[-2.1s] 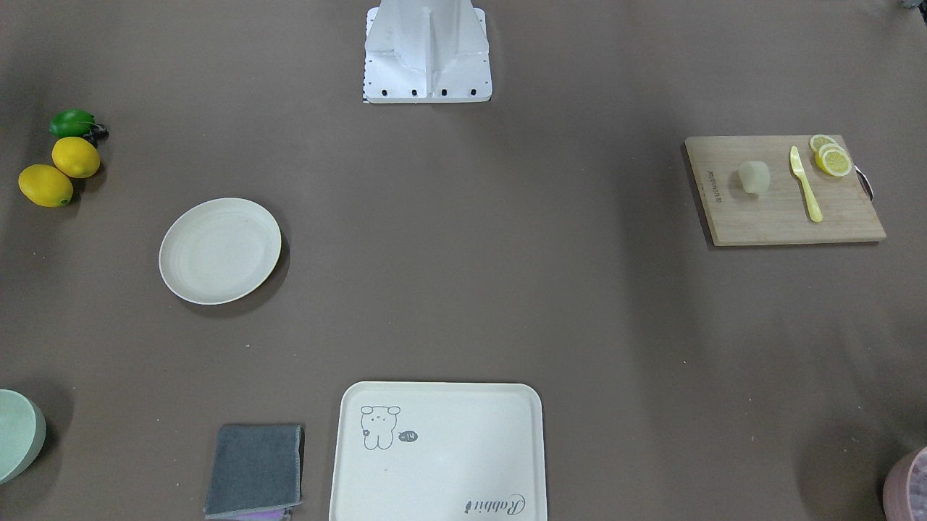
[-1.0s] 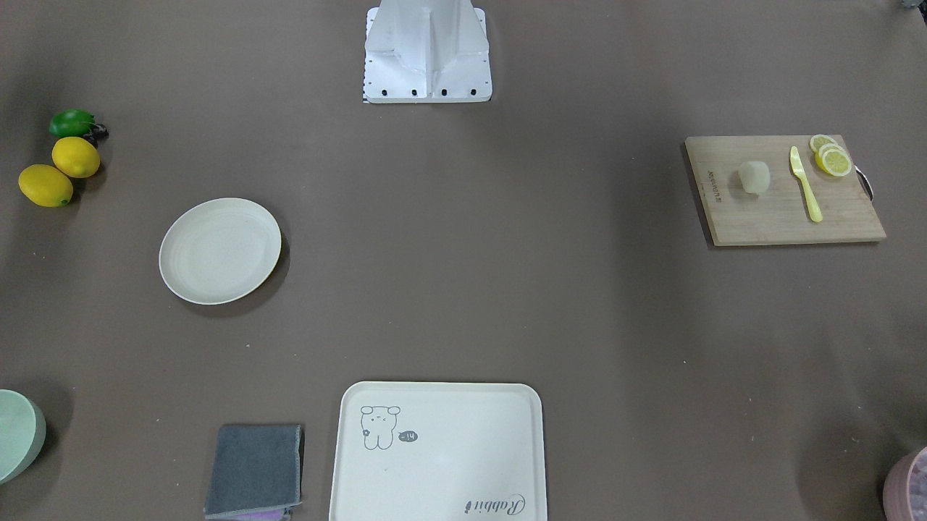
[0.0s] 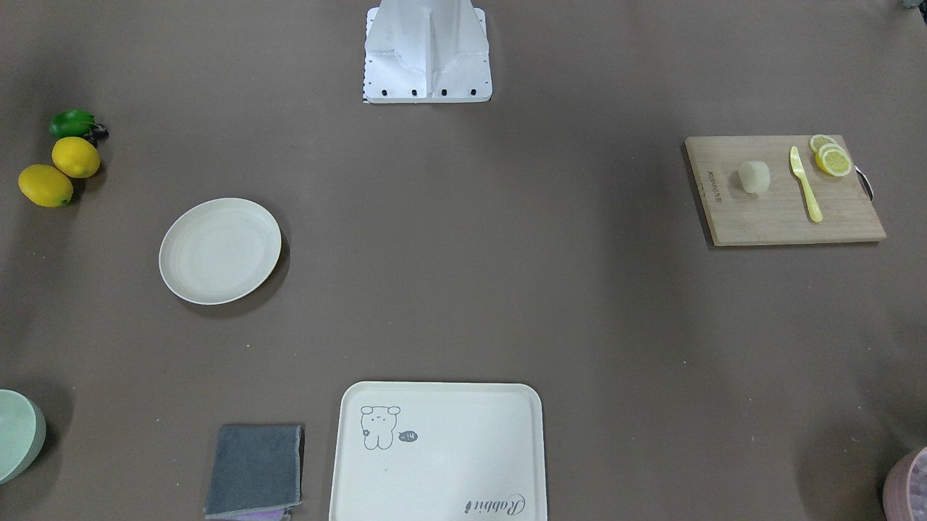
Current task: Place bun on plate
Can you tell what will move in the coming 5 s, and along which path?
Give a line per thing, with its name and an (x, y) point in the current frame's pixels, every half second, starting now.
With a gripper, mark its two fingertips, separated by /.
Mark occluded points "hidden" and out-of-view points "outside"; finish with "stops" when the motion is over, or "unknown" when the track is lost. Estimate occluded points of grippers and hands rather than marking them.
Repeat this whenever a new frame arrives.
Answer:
round cream plate: (220, 250) (220, 250) (220, 250) (220, 250) (236, 252) (253, 254) (287, 248) (338, 235) (381, 229) (423, 223) (449, 220)
robot's left gripper: outside outside outside/(910, 206) outside/(909, 207) outside/(908, 207) outside/(908, 207) outside/(908, 207) outside/(908, 207) outside/(908, 207) outside/(908, 207) outside/(898, 206)
robot's right gripper: outside outside (30, 205)/outside (151, 238)/(107, 246) (183, 245)/(155, 249) (199, 241)/(179, 244) (249, 242)/(247, 242) (288, 231)/(286, 231) (365, 211)/(363, 211) (396, 208)/(393, 208) (397, 216)/(365, 216)

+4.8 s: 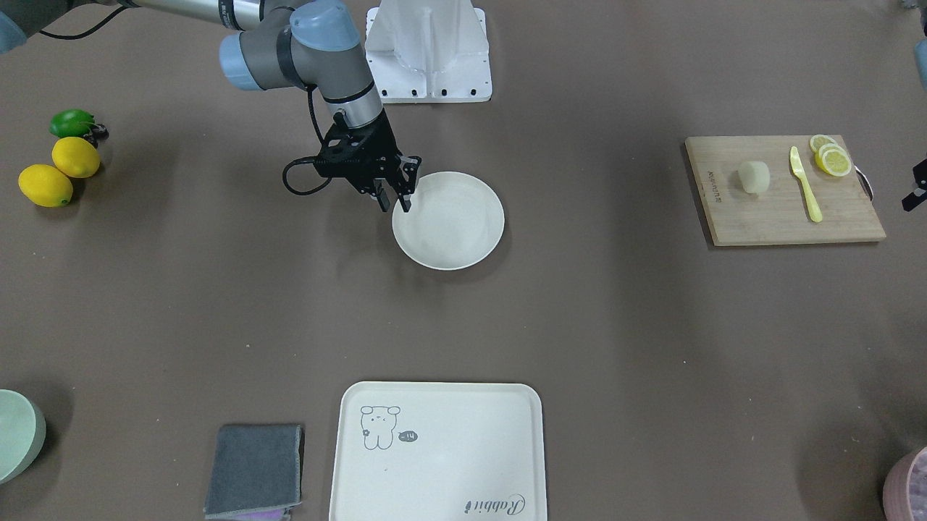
pale white bun: (753, 177) (753, 177) (753, 177) (753, 177) (741, 178) (712, 182) (684, 186) (600, 200) (496, 219) (469, 225) (446, 230)
robot's left gripper: outside/(907, 207) (898, 217)/(845, 202) (820, 182)/(776, 171) (779, 180)/(738, 171) (766, 189)/(739, 183) (750, 185)/(736, 181) (702, 190)/(688, 185) (598, 220)/(584, 216) (499, 230)/(483, 227) (468, 236)/(452, 233) (468, 224)/(429, 219)
robot's right gripper: (404, 211)/(387, 211) (352, 224)/(300, 222) (231, 225)/(171, 226) (205, 219)/(143, 222) (204, 220)/(142, 222) (205, 220)/(143, 223) (204, 220)/(142, 222) (156, 221)/(93, 222) outside outside outside

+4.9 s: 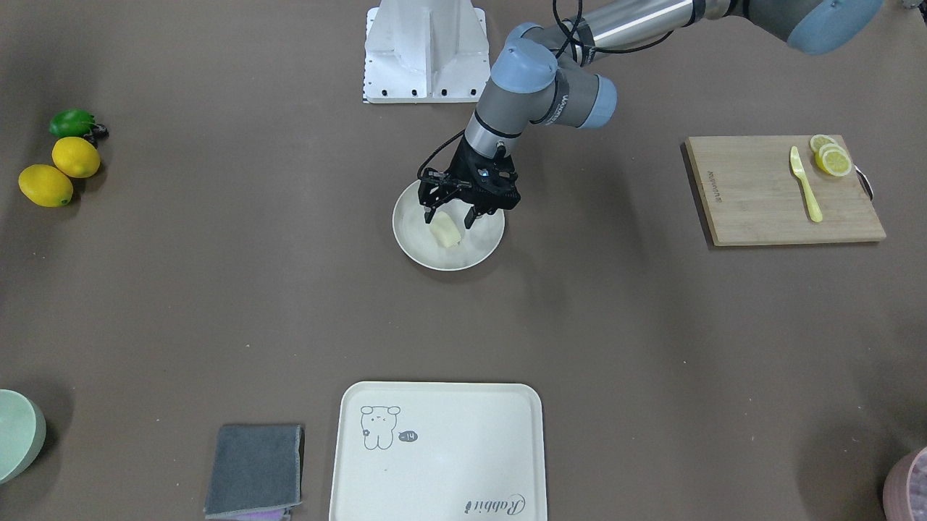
robot's left gripper: (464, 226)/(433, 222) (488, 219)/(440, 212) (650, 201)/(594, 197) outside/(885, 190) outside outside outside outside outside stops

